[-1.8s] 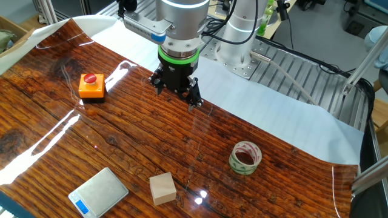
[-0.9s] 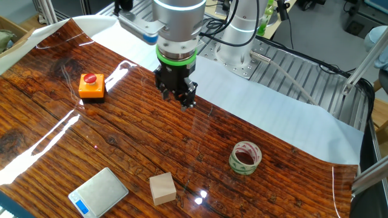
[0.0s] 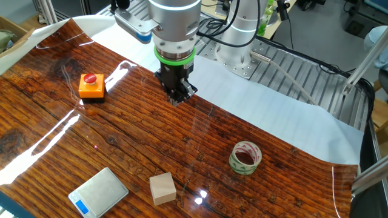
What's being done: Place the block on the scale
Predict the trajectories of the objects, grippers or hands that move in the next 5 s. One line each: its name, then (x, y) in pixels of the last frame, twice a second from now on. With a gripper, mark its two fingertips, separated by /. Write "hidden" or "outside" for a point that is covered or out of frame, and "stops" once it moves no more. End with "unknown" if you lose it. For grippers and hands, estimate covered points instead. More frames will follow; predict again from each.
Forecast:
gripper: (176, 104)/(176, 104) (177, 102)/(177, 102) (179, 104)/(179, 104) (178, 118)/(178, 118) (168, 130)/(168, 130) (167, 139)/(167, 139) (166, 149)/(166, 149) (171, 155)/(171, 155) stops

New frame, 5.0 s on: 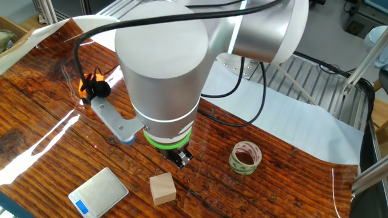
gripper: (171, 156)/(171, 156) (171, 155)/(171, 155) (171, 156)/(171, 156) (169, 166)/(169, 166) (164, 182)/(164, 182) (154, 180)/(154, 180) (151, 179)/(151, 179) (158, 181)/(158, 181) (162, 189)/(162, 189) (162, 188)/(162, 188) (164, 191)/(161, 185)

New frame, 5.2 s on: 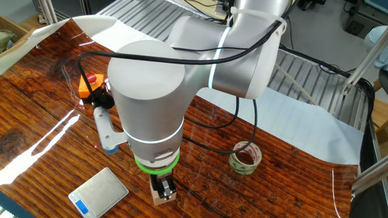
wooden block: (162, 188) (162, 188) (162, 188) (162, 188) (162, 188) (162, 188) (163, 189) (164, 188) (163, 186) (160, 185) (146, 186)
gripper: (164, 191)/(162, 184) (166, 195)/(161, 180) (167, 198)/(161, 178) (169, 200)/(160, 173) (169, 201)/(161, 175) (169, 202)/(160, 176) (168, 199)/(160, 179) (168, 197)/(160, 179) (169, 193)/(159, 176) (168, 190)/(156, 174) (156, 191)/(142, 177)

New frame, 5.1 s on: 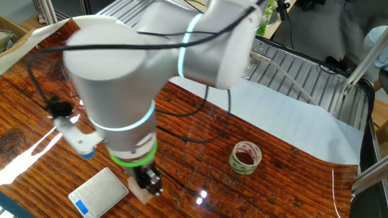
wooden block: (144, 186) (125, 185) (113, 183) (105, 185) (100, 188) (98, 191) stops
gripper: (153, 191)/(138, 177) (131, 191)/(115, 177) (123, 185)/(108, 171) (113, 187)/(100, 172) (104, 193)/(92, 177) (105, 197)/(93, 182) (105, 198)/(93, 182) (105, 198)/(93, 183) (105, 198)/(93, 183) (105, 198)/(94, 182) (107, 203)/(90, 178)

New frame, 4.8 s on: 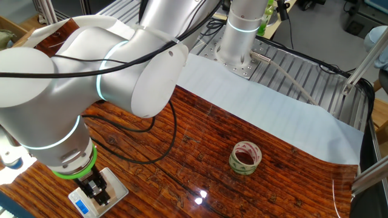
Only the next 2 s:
gripper: (105, 200)/(93, 182) (108, 200)/(87, 173) (115, 186)/(95, 163) (135, 174)/(121, 162) (149, 164)/(149, 164)

